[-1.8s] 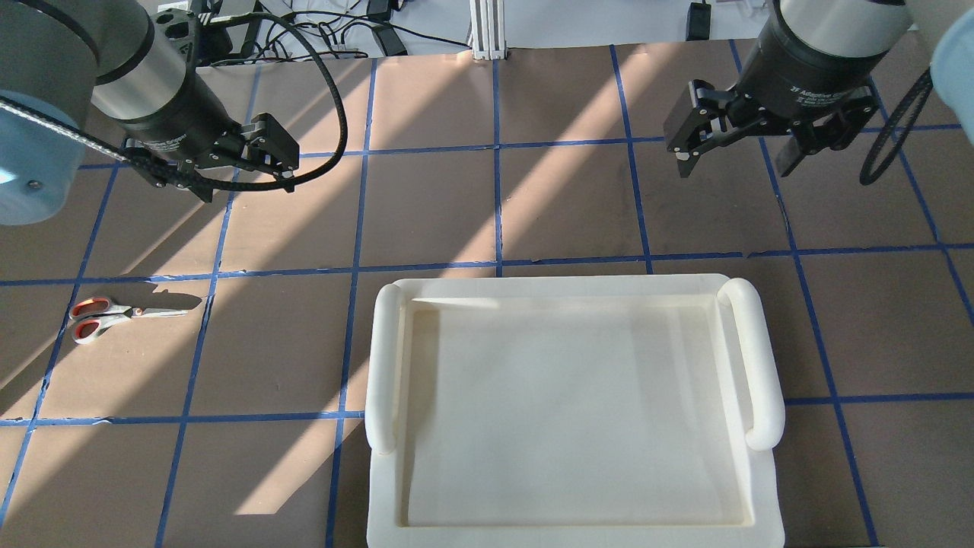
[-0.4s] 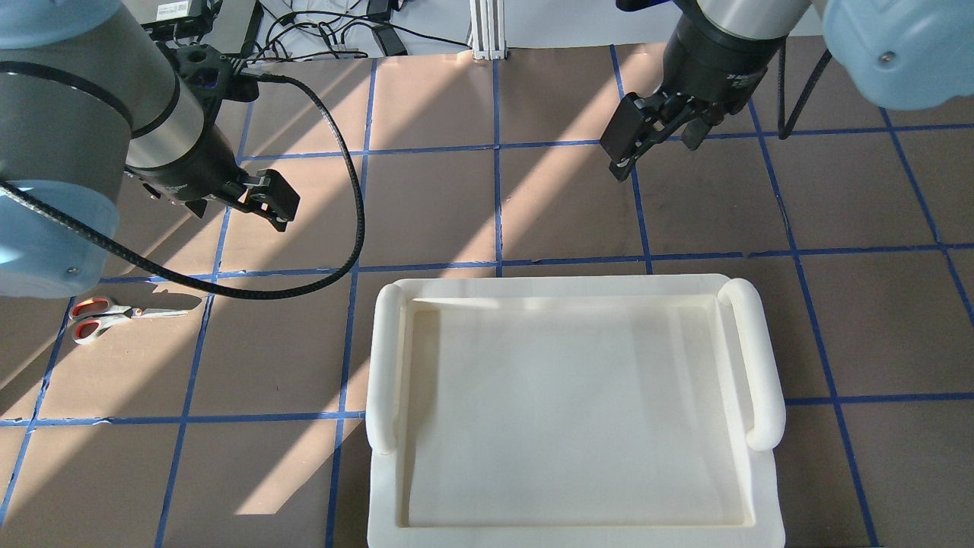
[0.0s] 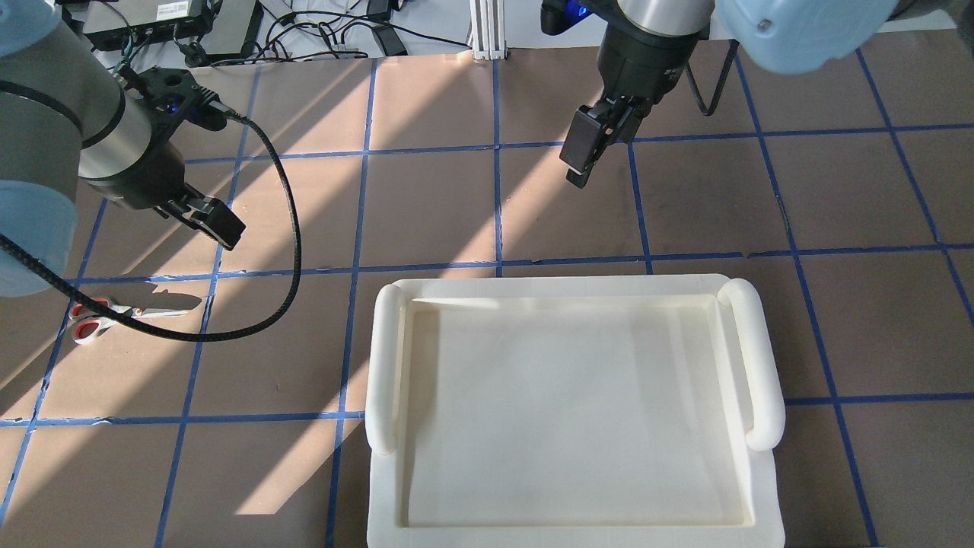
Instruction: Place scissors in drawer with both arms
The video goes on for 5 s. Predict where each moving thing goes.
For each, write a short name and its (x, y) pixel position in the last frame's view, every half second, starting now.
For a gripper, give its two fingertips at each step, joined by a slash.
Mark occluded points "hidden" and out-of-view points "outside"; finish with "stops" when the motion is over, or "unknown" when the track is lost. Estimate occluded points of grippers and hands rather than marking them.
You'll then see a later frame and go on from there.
wooden drawer with white handle: hidden hidden hidden hidden hidden hidden hidden hidden hidden (540, 320) (539, 291)
robot's left gripper: (173, 213)/(235, 242) (129, 238)/(170, 276) (88, 268)/(113, 310) (65, 281)/(73, 329) (67, 278)/(62, 329) (83, 281)/(69, 331) (107, 287)/(94, 334) (118, 291)/(107, 335) (126, 296)/(113, 334) (128, 300)/(117, 331) (130, 303)/(123, 320)
robot's right gripper: (576, 179)/(619, 139) (554, 235)/(566, 190) (543, 264)/(537, 222) (539, 285)/(527, 244) (541, 297)/(530, 256) (544, 299)/(532, 258) (544, 308)/(533, 267) (544, 312)/(532, 272) (540, 307)/(533, 279) (538, 289)/(531, 262) (531, 244)/(525, 217)

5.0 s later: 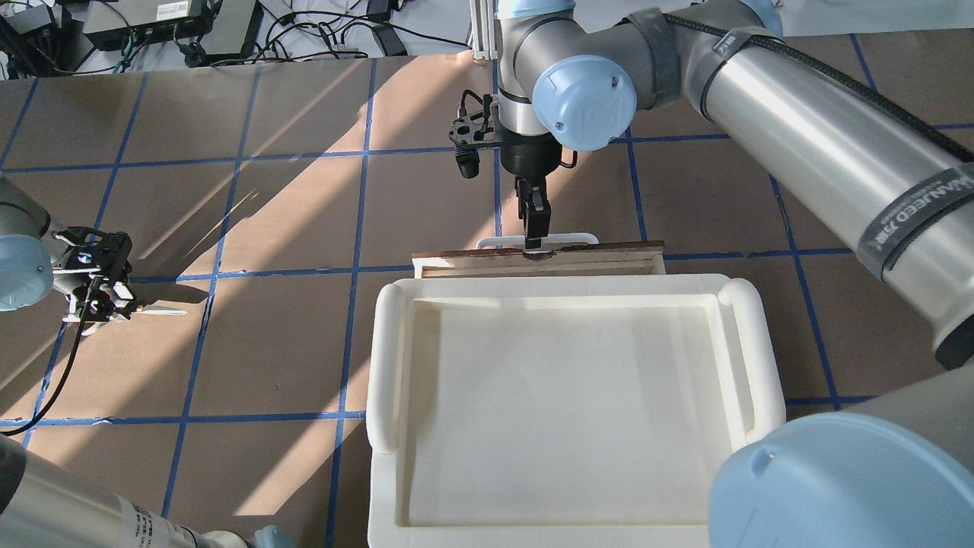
orange-handled scissors: (122, 312) (122, 287) (136, 254) (153, 220) (201, 203) (267, 200) (340, 208) (406, 224) (453, 242) (463, 255) (474, 267)
wooden drawer with white handle: (539, 291) (539, 266) (539, 257) (539, 249) stops
robot's left gripper: (130, 303)/(123, 320) (128, 281)/(121, 297) (113, 235)/(105, 253) (149, 204)/(141, 223) (213, 190)/(208, 209) (272, 188)/(269, 208) (350, 199)/(349, 218) (411, 206)/(410, 228) (463, 230)/(461, 252) (487, 246)/(483, 268) (491, 251)/(486, 272)
robot's right gripper: (531, 244)/(525, 217) (531, 215)/(525, 188) (529, 204)/(524, 177) (529, 197)/(524, 170) (535, 191)/(528, 149) (569, 161)/(564, 111) (643, 176)/(660, 121) (660, 203)/(723, 166) (658, 222)/(745, 212) (658, 218)/(747, 214) (665, 194)/(755, 190)

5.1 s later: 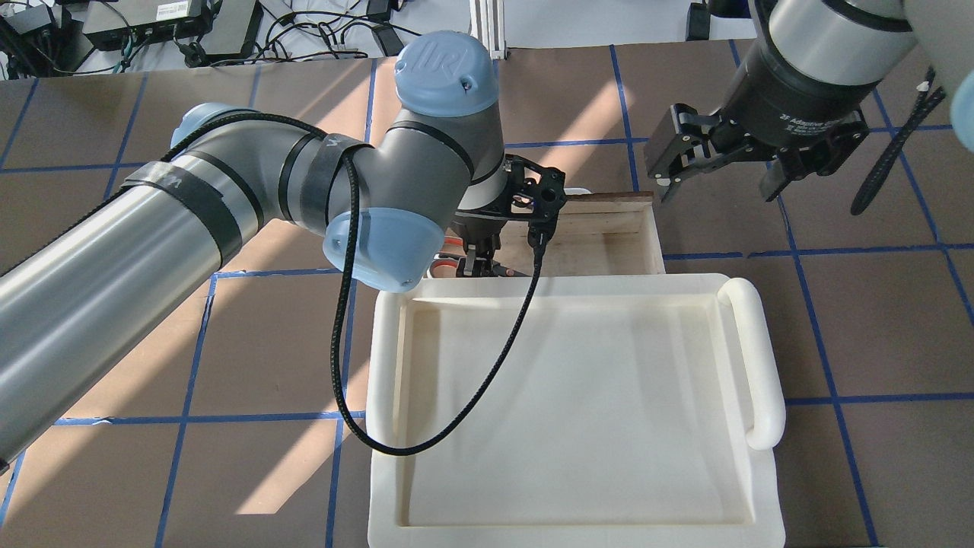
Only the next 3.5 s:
robot's left gripper: (491, 251)/(486, 273) (492, 228)/(486, 267) (468, 176)/(478, 216) (386, 144)/(418, 172) (299, 145)/(369, 159) (222, 161)/(301, 166) (194, 171)/(272, 168) (194, 186)/(272, 181)
robot's right gripper: (664, 191)/(756, 189) (666, 188)/(759, 191) (675, 187)/(769, 193) (675, 191)/(770, 196) (673, 191)/(767, 197) (672, 189)/(766, 195) (674, 187)/(768, 192) (684, 169)/(776, 175)

